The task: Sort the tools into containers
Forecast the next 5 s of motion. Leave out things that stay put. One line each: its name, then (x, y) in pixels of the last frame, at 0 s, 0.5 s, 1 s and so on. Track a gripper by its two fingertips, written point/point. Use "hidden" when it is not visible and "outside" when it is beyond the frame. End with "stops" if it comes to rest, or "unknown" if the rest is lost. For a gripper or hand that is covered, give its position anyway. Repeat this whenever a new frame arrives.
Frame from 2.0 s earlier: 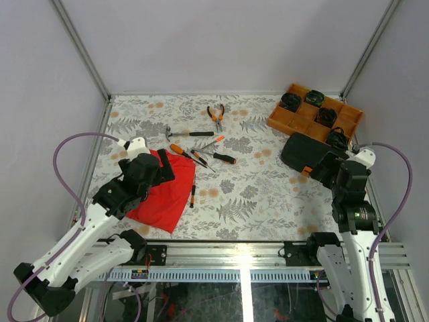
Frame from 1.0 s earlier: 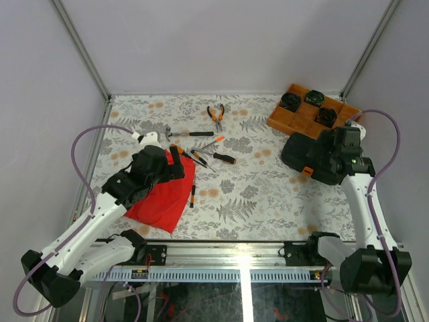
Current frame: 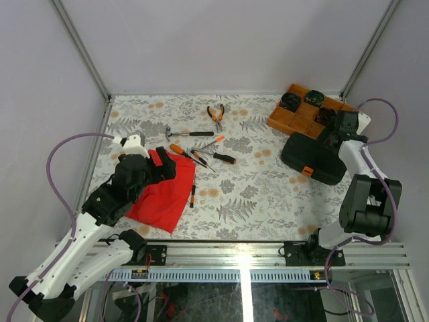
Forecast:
black tool case with orange latch: (314, 159) (314, 159) (312, 160) (302, 162) (292, 165) (285, 167) (281, 168) (270, 170) (259, 174) (241, 178) (237, 180)
black-handled screwdriver: (216, 156) (216, 156) (216, 156) (216, 156) (216, 156) (216, 156) (216, 156) (216, 156) (216, 156) (207, 159) (207, 160)
robot's left gripper: (150, 166)/(175, 162) (153, 167)/(178, 163) (154, 167)/(179, 164) (154, 167)/(179, 164) (154, 167)/(179, 164) (152, 167)/(177, 163) (149, 167)/(175, 162) (153, 169)/(177, 162) (161, 178)/(184, 171) (167, 184)/(189, 176) (179, 188)/(198, 180)
robot's right gripper: (327, 141)/(345, 153) (336, 142)/(352, 156) (330, 138)/(346, 150) (324, 146)/(340, 159) (290, 159)/(308, 168) (291, 144)/(309, 151) (282, 149)/(300, 154) (270, 164)/(288, 166) (259, 176)/(277, 175) (240, 181)/(256, 176) (238, 181)/(256, 177)

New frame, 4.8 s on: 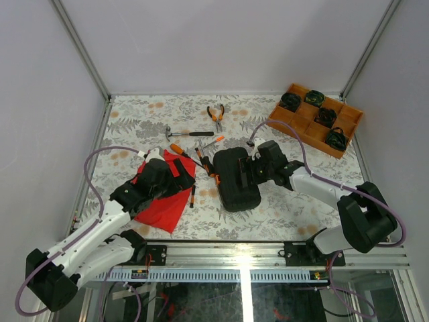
black tool case with orange latch: (237, 180) (239, 179) (242, 179) (243, 179) (247, 183) stops
robot's left gripper: (175, 188)/(194, 180) (185, 187)/(204, 179) (195, 184)/(214, 177) (208, 189)/(222, 184) (216, 184)/(228, 180) (218, 183)/(227, 180) (218, 185)/(225, 183) (220, 185)/(225, 184) (217, 188)/(219, 188) (209, 188)/(215, 187) (195, 184)/(214, 178)
robot's right gripper: (237, 181)/(254, 176) (246, 179)/(264, 176) (251, 179)/(269, 177) (252, 179)/(268, 178) (253, 183)/(266, 182) (255, 187)/(267, 188) (255, 187)/(267, 188) (255, 187)/(267, 188) (255, 187)/(267, 188) (255, 187)/(268, 189) (258, 186)/(277, 188)

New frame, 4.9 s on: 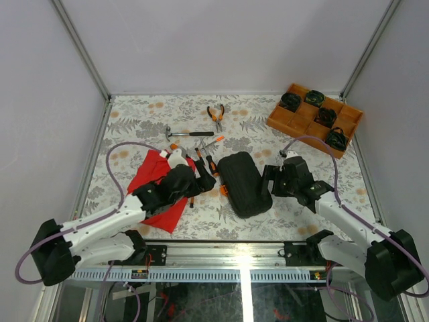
robot's left gripper: (196, 186)/(214, 180) (190, 191)/(210, 185) (193, 192)/(212, 186) (191, 199)/(211, 192) (192, 195)/(212, 190) (196, 195)/(215, 190) (203, 198)/(215, 193) (213, 194)/(221, 189) (216, 191)/(223, 188) (214, 192)/(220, 188) (209, 191)/(215, 187)
robot's right gripper: (257, 187)/(275, 189) (258, 192)/(277, 194) (252, 201)/(266, 203) (270, 191)/(289, 195) (267, 186)/(288, 189) (255, 189)/(273, 189) (251, 192)/(268, 191) stops

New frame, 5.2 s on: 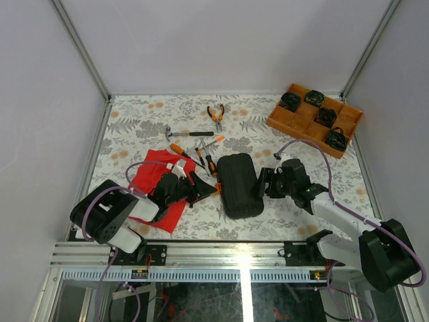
robot's left gripper: (211, 191)/(216, 187) (216, 191)/(220, 187) (217, 185)/(218, 183) (217, 183)/(217, 183) (219, 180)/(219, 179) (216, 174)/(217, 174) (224, 174)/(225, 174) (239, 176)/(240, 176) (249, 175)/(251, 175) (248, 174)/(250, 174) (248, 178)/(254, 179)
robot's right gripper: (251, 190)/(264, 191) (251, 190)/(264, 191) (251, 190)/(263, 191) (251, 190)/(263, 191) (250, 189)/(264, 190) (262, 181)/(280, 182) (269, 183)/(289, 186) (268, 185)/(285, 188) (258, 188)/(273, 192) (270, 181)/(288, 186) (272, 191)/(289, 197)

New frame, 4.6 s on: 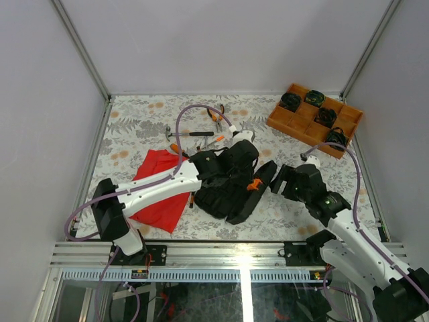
black tool case with orange latch: (235, 189) (237, 192) (239, 194) (240, 195) (241, 197) (244, 195) (246, 192) stops
robot's left gripper: (249, 175)/(251, 175) (245, 177)/(254, 178) (205, 174)/(218, 174) (200, 176)/(214, 176) (198, 181)/(211, 181) (196, 188)/(209, 188) (198, 188)/(211, 188) (199, 191)/(211, 191) (204, 193)/(211, 193) stops
robot's right gripper: (271, 184)/(288, 190) (276, 189)/(295, 196) (286, 186)/(307, 194) (283, 187)/(302, 196) (279, 196)/(288, 200) (285, 181)/(285, 181) (274, 158)/(286, 157) (279, 168)/(300, 168) (271, 184)/(292, 182) (274, 184)/(295, 183) (268, 188)/(288, 185)

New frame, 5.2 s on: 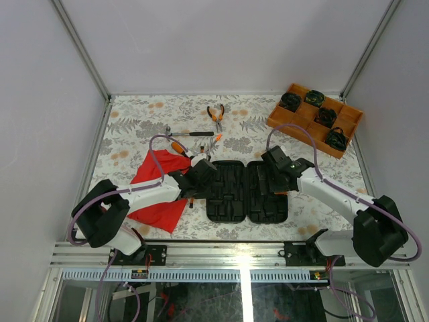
robot's left gripper: (207, 193)/(211, 193) (208, 193)/(211, 193) (208, 193)/(211, 193) (208, 194)/(211, 193) (208, 193)/(212, 192) (209, 193)/(212, 192) (209, 193)/(212, 192) (209, 193)/(212, 192) (209, 193)/(213, 192) (214, 192)/(217, 192) (203, 183)/(213, 182)
robot's right gripper: (266, 191)/(286, 188) (272, 195)/(292, 192) (284, 182)/(304, 181) (267, 187)/(287, 185) (269, 193)/(290, 191) (276, 191)/(295, 189) (281, 189)/(300, 187) (286, 185)/(305, 183) (265, 181)/(284, 180) stops

